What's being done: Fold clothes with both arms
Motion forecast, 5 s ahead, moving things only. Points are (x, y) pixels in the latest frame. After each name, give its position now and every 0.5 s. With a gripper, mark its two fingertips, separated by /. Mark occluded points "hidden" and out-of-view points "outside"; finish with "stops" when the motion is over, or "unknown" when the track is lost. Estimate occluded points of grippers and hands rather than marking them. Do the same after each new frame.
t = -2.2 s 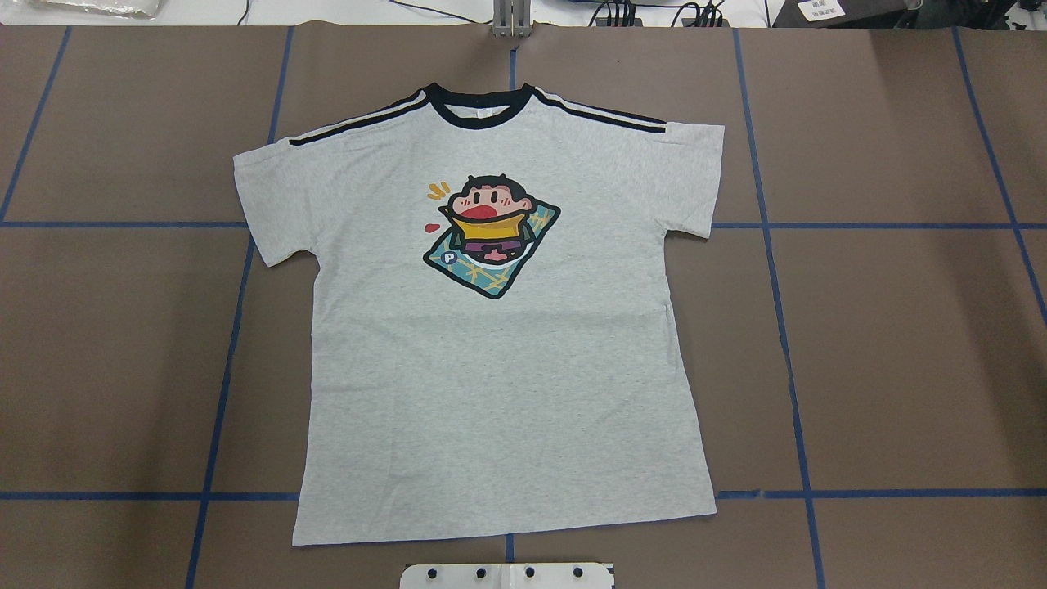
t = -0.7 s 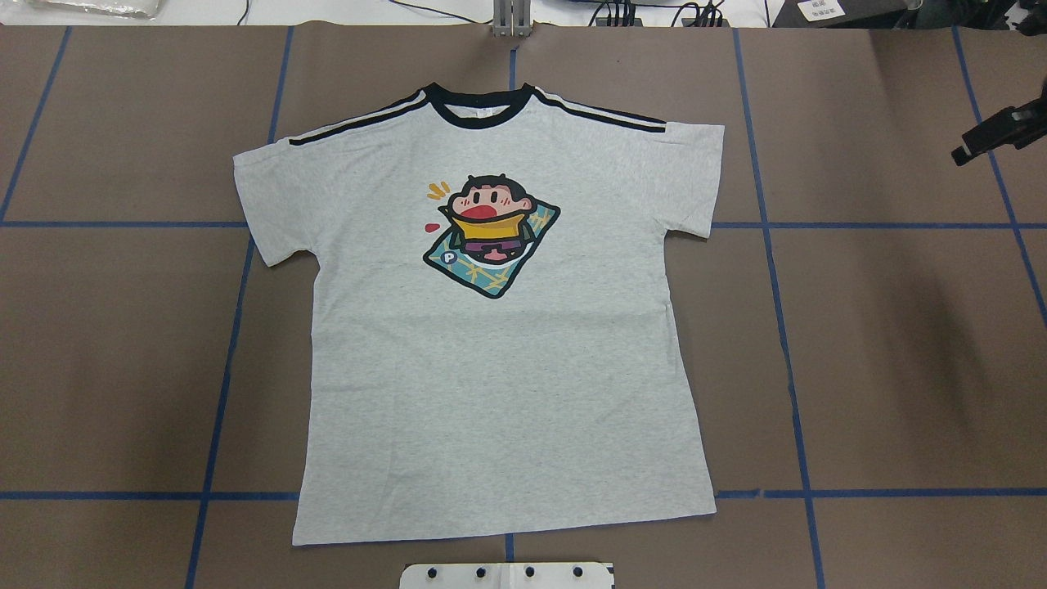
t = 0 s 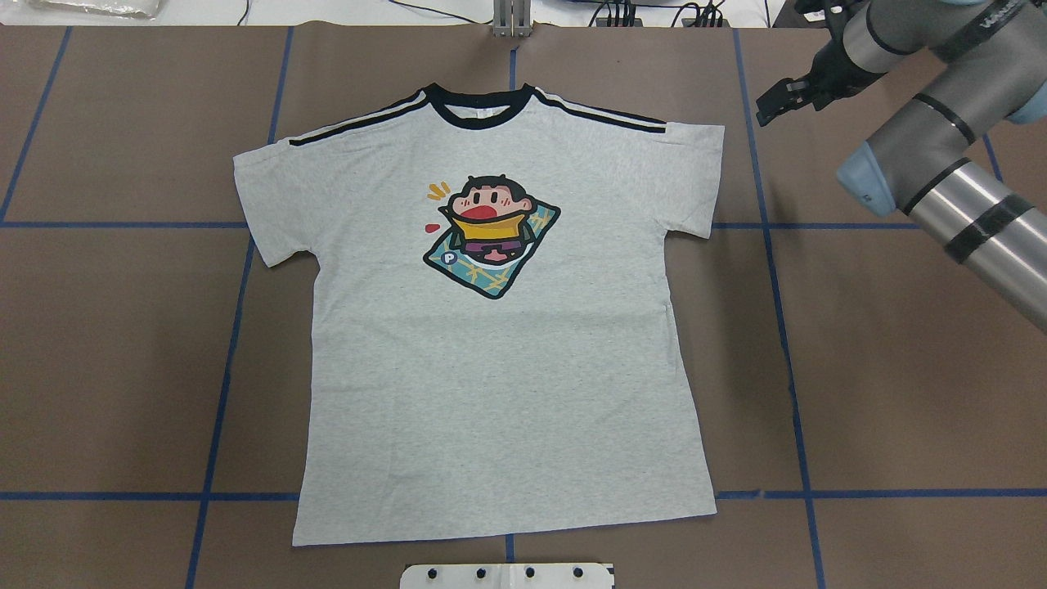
robot's right gripper: (763, 121)/(814, 107) (700, 123)/(748, 110) (702, 131)/(745, 119) (697, 137)/(733, 127) (700, 142)/(723, 134) (695, 137)/(717, 130) (695, 135)/(715, 129) (702, 132)/(712, 129) (710, 131)/(715, 130) (709, 124)/(710, 123) (680, 113)/(680, 113)

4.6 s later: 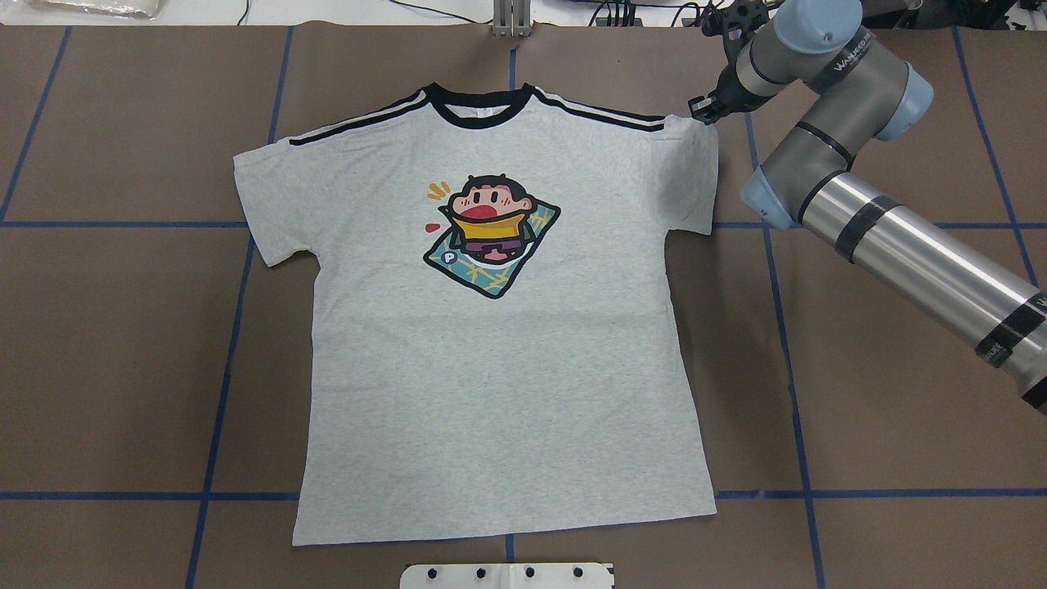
robot's left gripper: outside outside outside outside outside outside outside (56, 120)/(114, 116) (156, 119)/(209, 110) (196, 141)/(246, 134) (227, 172)/(269, 165)
robot's right gripper: (703, 118)/(703, 118) (670, 121)/(670, 121) (623, 146)/(623, 146) (593, 123)/(594, 123) (579, 123)/(580, 123) (579, 126)/(581, 126) (557, 117)/(594, 116) (590, 126)/(648, 126) (636, 156)/(696, 157) (662, 173)/(722, 176) (661, 174)/(722, 177)

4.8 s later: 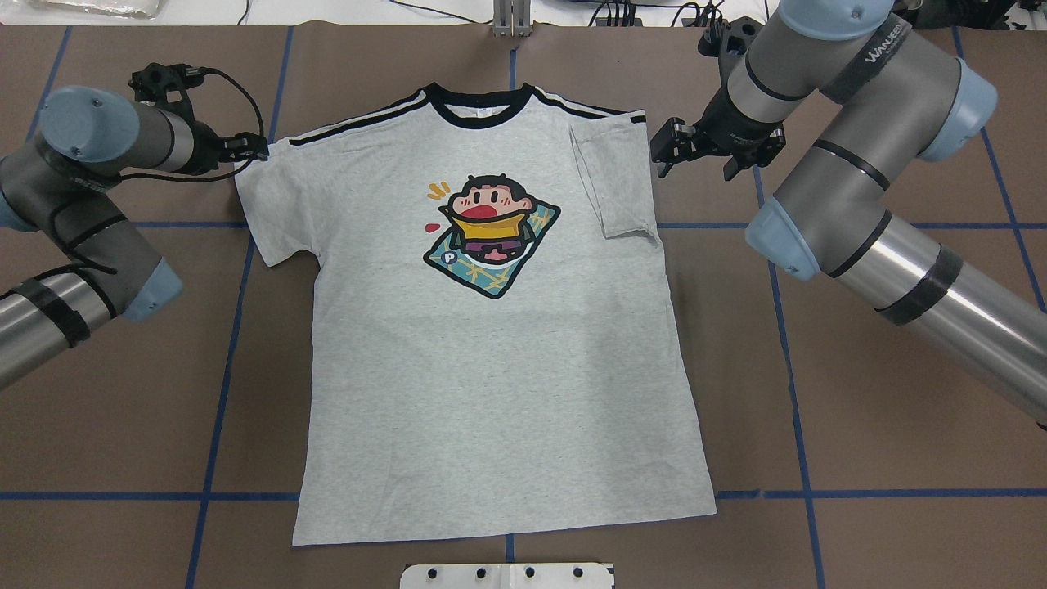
robot's left gripper: (217, 163)/(263, 155) (232, 174)/(264, 168) (225, 168)/(256, 163) (221, 162)/(251, 157) (223, 161)/(253, 156) (225, 162)/(255, 158) (227, 164)/(255, 160) (228, 166)/(257, 162) (233, 166)/(255, 163) (246, 163)/(249, 163) (256, 153)/(258, 153)

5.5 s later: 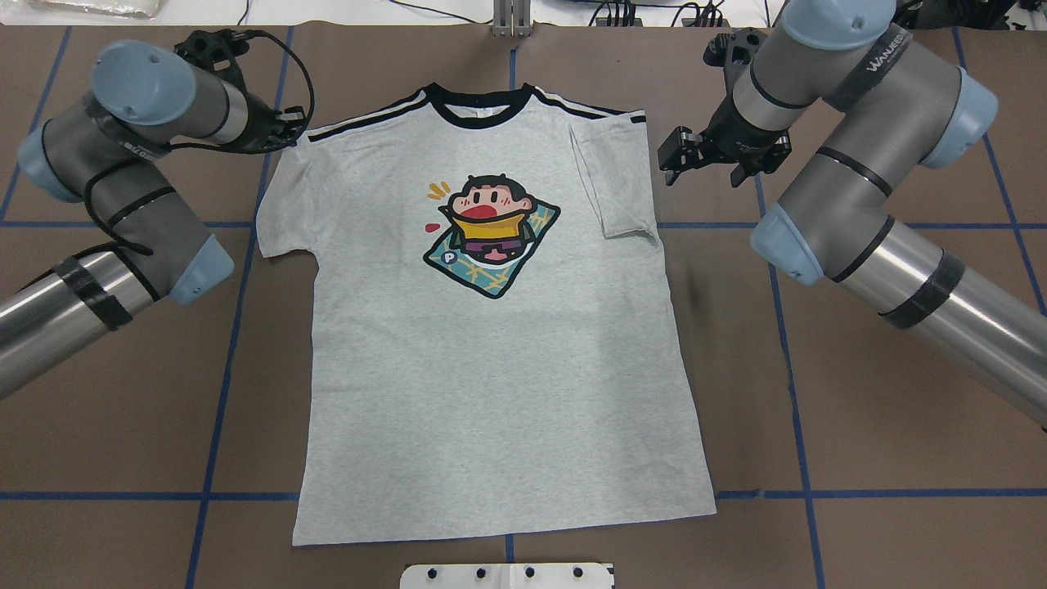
robot's left gripper: (291, 142)/(293, 142) (349, 133)/(351, 132) (378, 124)/(379, 123) (382, 134)/(390, 130) (362, 140)/(411, 120) (323, 169)/(375, 151) (260, 206)/(316, 191) (210, 255)/(267, 247) (210, 266)/(267, 260) (200, 281)/(256, 273) (203, 289)/(259, 276)
robot's right gripper: (669, 181)/(729, 183) (674, 184)/(733, 186) (674, 185)/(734, 187) (675, 186)/(734, 188) (675, 187)/(734, 188) (672, 190)/(730, 192) (661, 211)/(721, 214) (661, 260)/(722, 264) (671, 320)/(734, 324) (655, 391)/(720, 394) (643, 454)/(708, 459)

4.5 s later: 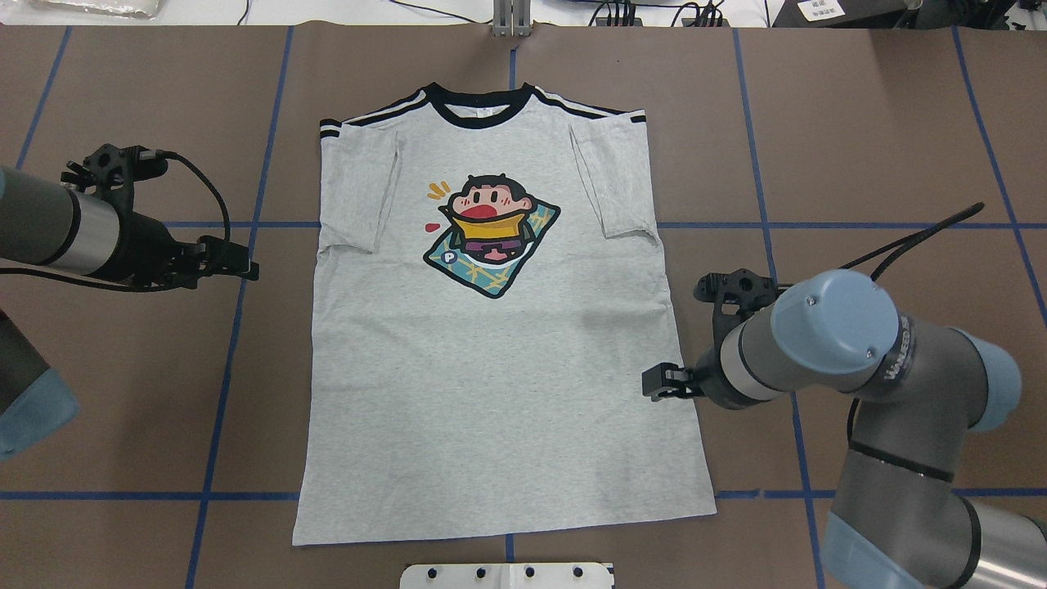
robot's right gripper: (655, 390)/(720, 394) (643, 454)/(708, 459) (682, 476)/(746, 479) (686, 488)/(750, 491) (668, 494)/(733, 496) (670, 493)/(732, 495) (674, 492)/(718, 494) (679, 493)/(715, 494) (684, 493)/(708, 494) (693, 494)/(699, 494) (697, 494)/(699, 494)

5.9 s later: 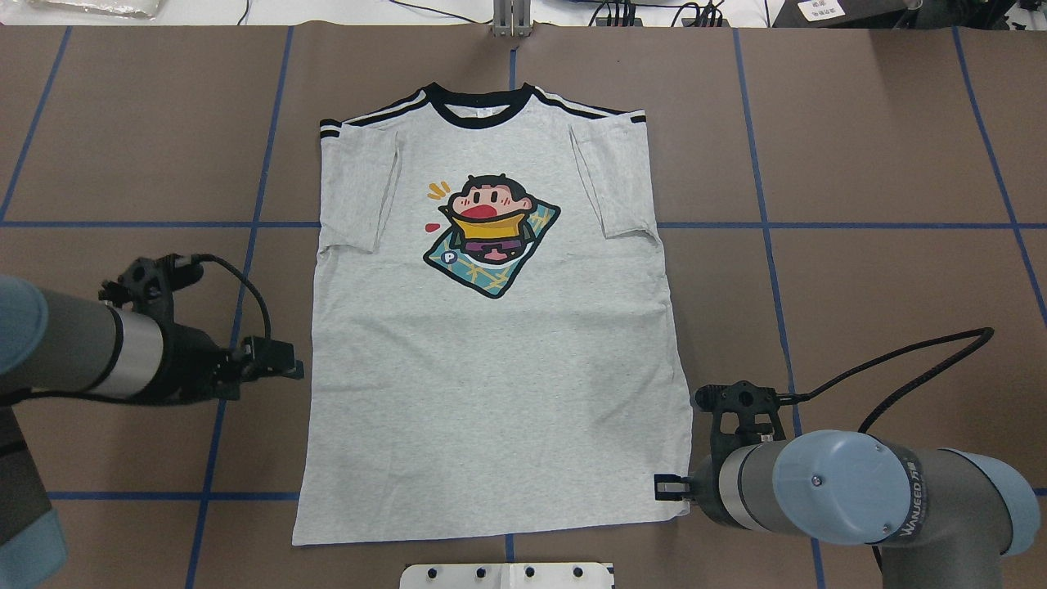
grey cartoon-print T-shirt: (496, 322) (495, 322) (493, 321) (492, 321) (492, 321) (492, 321) (492, 321) (492, 321) (492, 321) (497, 336) (502, 352)
robot's left gripper: (243, 390)/(302, 371) (283, 494)/(342, 471) (278, 532)/(338, 510) (275, 539)/(329, 519) (279, 539)/(323, 523) (291, 536)/(316, 527) (299, 534)/(310, 530) (304, 531)/(306, 530) (307, 529)/(309, 528) (305, 540)/(307, 539) (281, 563)/(283, 563)
robot's right gripper: (680, 490)/(682, 490) (672, 491)/(673, 492) (668, 492)/(670, 492) (668, 492)/(670, 492) (669, 492)/(670, 492) (669, 491)/(671, 491) (668, 491)/(670, 491) (668, 491)/(670, 491) (667, 492)/(668, 492) (697, 517)/(699, 517) (735, 538)/(737, 538)

